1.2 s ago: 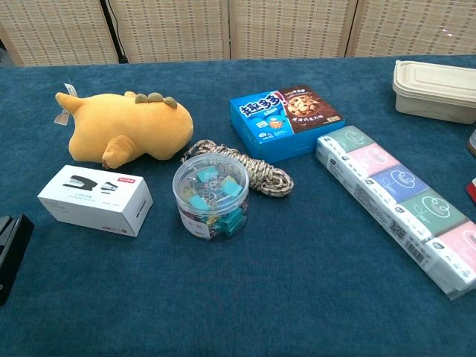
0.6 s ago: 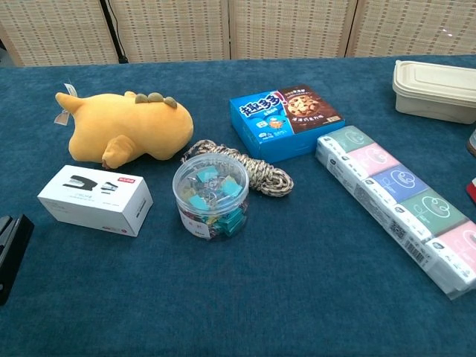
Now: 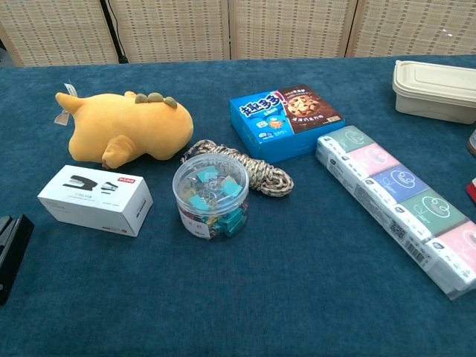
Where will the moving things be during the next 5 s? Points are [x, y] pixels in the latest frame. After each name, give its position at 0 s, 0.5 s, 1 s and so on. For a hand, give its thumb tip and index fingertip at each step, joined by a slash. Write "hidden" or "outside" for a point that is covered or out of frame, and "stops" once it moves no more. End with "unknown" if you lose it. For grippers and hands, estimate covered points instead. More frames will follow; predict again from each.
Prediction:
five-fingered robot hand: outside [135, 25]/[134, 0] [208, 72]/[192, 53] [222, 103]/[202, 85] [196, 105]/[178, 87] [162, 100]/[148, 83] [161, 77]/[153, 55] [193, 57]/[188, 29] [216, 74]/[205, 47] [195, 88]/[185, 67] [168, 91]/[157, 73]

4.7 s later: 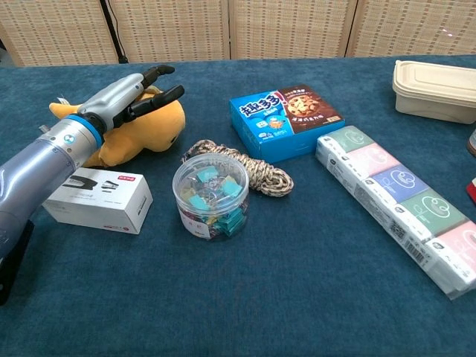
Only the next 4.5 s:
yellow plush dinosaur: [122, 129] [118, 125] [119, 124] [125, 126] [126, 127] [126, 127] [127, 129] [120, 125] [112, 123] [123, 125]
five-fingered robot hand: [183, 89]/[173, 70] [157, 92]/[146, 75] [140, 90]/[132, 73] [157, 74]/[155, 54] [213, 83]/[203, 59] [220, 90]/[204, 67] [211, 98]/[195, 75] [166, 101]/[153, 79] [138, 100]/[123, 80] [116, 69]/[117, 47]

